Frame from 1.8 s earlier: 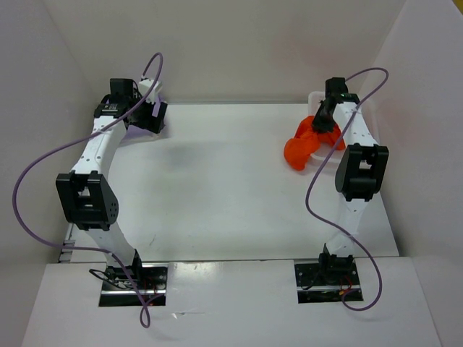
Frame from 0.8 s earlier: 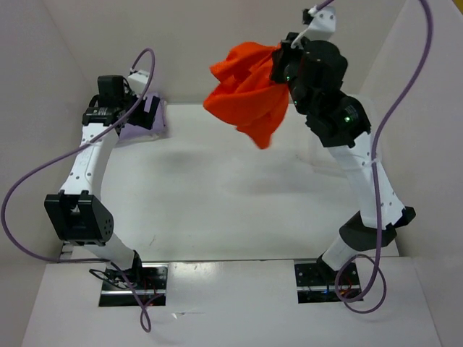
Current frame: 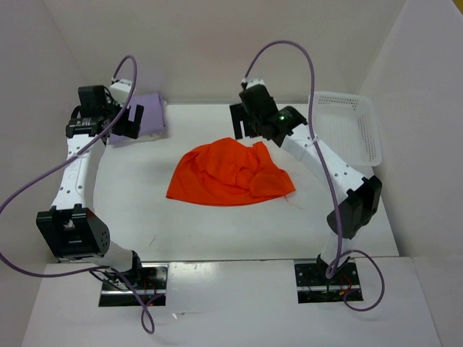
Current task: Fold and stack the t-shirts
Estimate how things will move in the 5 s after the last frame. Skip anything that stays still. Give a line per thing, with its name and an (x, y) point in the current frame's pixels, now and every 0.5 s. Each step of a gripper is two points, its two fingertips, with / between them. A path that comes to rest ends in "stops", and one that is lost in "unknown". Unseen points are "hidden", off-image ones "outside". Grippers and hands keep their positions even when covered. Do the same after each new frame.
orange t-shirt: (229, 176) (230, 174) (231, 172) (235, 177) (241, 183) (243, 177) (245, 170) (246, 168) (244, 167) (231, 134) (231, 167)
robot's left gripper: (115, 120)/(139, 128) (156, 176)/(172, 190) (151, 175)/(168, 189) (154, 172)/(171, 185) (154, 171)/(171, 184) (169, 178)/(182, 192) (198, 189)/(210, 204) (190, 173)/(206, 186) (199, 180)/(199, 180) (175, 106)/(175, 106) (180, 179)/(180, 179)
robot's right gripper: (239, 131)/(261, 126) (248, 199)/(266, 192) (256, 180)/(256, 180) (260, 175)/(284, 176) (219, 172)/(238, 167) (233, 149)/(233, 149) (246, 124)/(246, 124) (245, 132)/(245, 132) (248, 131)/(248, 131) (265, 98)/(265, 98) (272, 175)/(288, 177)

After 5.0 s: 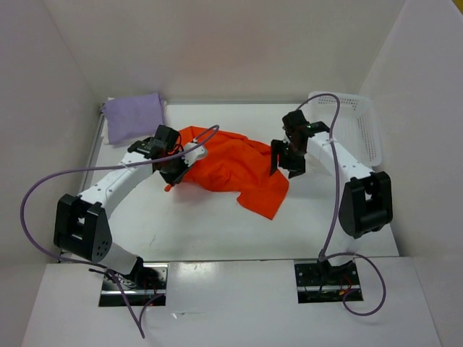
orange t-shirt: (231, 167) (228, 166) (225, 165) (223, 127) (223, 123) (221, 163) (218, 195) (224, 169) (236, 122) (231, 145) (228, 161)
robot's left gripper: (180, 181)/(180, 181) (177, 189)/(177, 189) (175, 189)/(175, 189) (164, 119)/(164, 119) (131, 91)/(131, 91) (142, 200)/(142, 200) (141, 211)/(141, 211) (157, 139)/(157, 139) (155, 88)/(155, 88) (152, 172)/(152, 172) (151, 197)/(151, 197)
robot's right gripper: (270, 175)/(287, 177) (263, 216)/(283, 218) (263, 207)/(264, 207) (274, 104)/(274, 104) (303, 83)/(303, 83) (283, 216)/(283, 216) (276, 231)/(276, 231) (289, 129)/(289, 129) (313, 92)/(313, 92) (283, 198)/(283, 198) (279, 206)/(279, 206)

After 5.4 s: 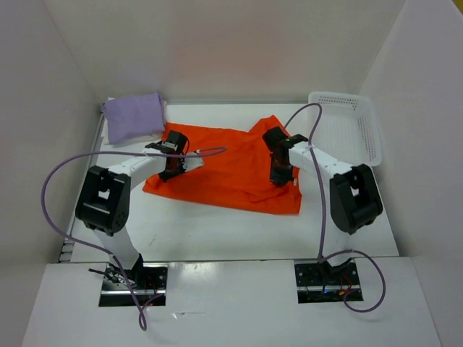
orange t-shirt: (227, 168) (228, 164) (227, 163) (227, 162) (225, 165) (224, 178) (226, 195) stops
robot's left gripper: (163, 176)/(163, 176) (158, 168)/(161, 177) (125, 133)/(139, 146) (136, 166)/(153, 176) (150, 178)/(151, 178) (140, 197)/(140, 197) (118, 204)/(134, 215) (123, 177)/(140, 188) (139, 150)/(158, 157) (151, 154)/(169, 159) (160, 156)/(168, 158)
robot's right gripper: (279, 186)/(279, 186) (284, 177)/(288, 177) (280, 160)/(300, 164) (284, 194)/(304, 203) (284, 203)/(284, 203) (290, 208)/(290, 208) (288, 207)/(296, 211) (282, 195)/(294, 199) (255, 129)/(270, 132) (265, 136)/(280, 138) (269, 143)/(270, 143)

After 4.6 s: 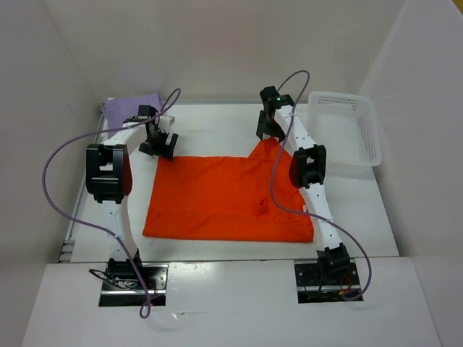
orange t-shirt: (231, 196) (229, 194) (226, 203) (224, 209) (224, 210) (223, 213) stops
robot's left gripper: (154, 155)/(171, 160) (163, 157)/(166, 157) (160, 165)/(160, 165) (154, 176)/(154, 176) (153, 185)/(153, 185) (150, 196)/(151, 197) (143, 206)/(146, 221) (138, 189)/(144, 206) (138, 183)/(148, 199) stops
robot's right gripper: (263, 140)/(278, 142) (270, 143)/(270, 143) (276, 160)/(276, 160) (279, 198)/(279, 198) (277, 198)/(277, 198) (278, 201)/(278, 201) (277, 204)/(277, 204) (272, 207)/(285, 209) (259, 198)/(261, 198) (255, 214)/(255, 214) (251, 206)/(258, 207)

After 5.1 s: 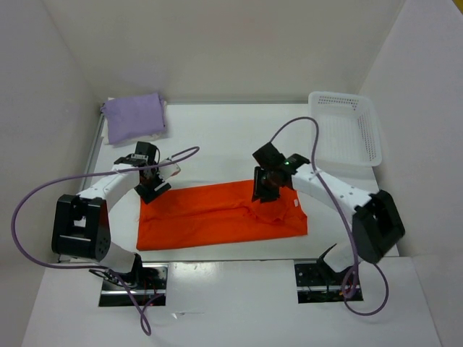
orange t-shirt: (222, 214) (221, 213) (220, 212) (217, 211) (212, 206) (204, 196) (202, 181) (204, 173) (205, 169) (206, 170) (220, 173)
robot's left gripper: (138, 185)/(149, 200) (134, 185)/(148, 200) (131, 181)/(148, 194) (133, 184)/(145, 192) (130, 185)/(143, 192) (129, 186)/(142, 193) (116, 194)/(132, 203) (126, 189)/(141, 202) (144, 187)/(159, 199) (163, 208)/(167, 214) (190, 218)/(192, 231)
robot's right gripper: (253, 200)/(260, 201) (269, 213)/(278, 216) (289, 207)/(302, 225) (287, 219)/(301, 235) (289, 224)/(289, 224) (280, 193)/(280, 193) (265, 148)/(265, 148) (257, 126)/(257, 126) (256, 111)/(274, 111) (268, 109)/(291, 110) (247, 177)/(269, 177)

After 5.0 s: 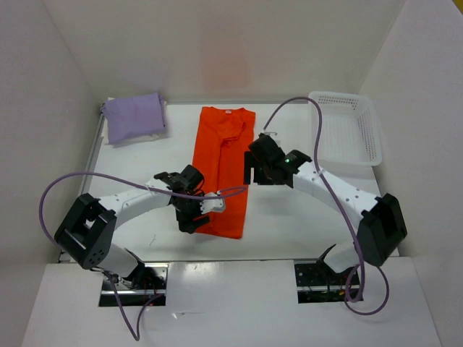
orange t-shirt: (221, 173) (220, 173) (220, 173) (223, 175) (224, 176) (224, 176) (224, 176) (224, 176) (225, 165) (224, 149) (226, 145)
robot's left gripper: (191, 218)/(193, 232) (175, 196)/(185, 215) (158, 186)/(172, 203) (151, 159)/(164, 184) (192, 211)/(180, 230) (203, 236)/(188, 245) (202, 231)/(192, 238) (200, 236)/(197, 238) (204, 221)/(204, 221) (198, 167)/(198, 167) (206, 151)/(206, 151)
robot's right gripper: (247, 180)/(268, 181) (237, 226)/(255, 226) (236, 237)/(236, 237) (243, 237)/(257, 238) (239, 230)/(257, 231) (241, 234)/(259, 235) (242, 236)/(258, 237) (246, 237)/(252, 238) (249, 224)/(249, 224) (244, 171)/(244, 171) (247, 151)/(247, 151)

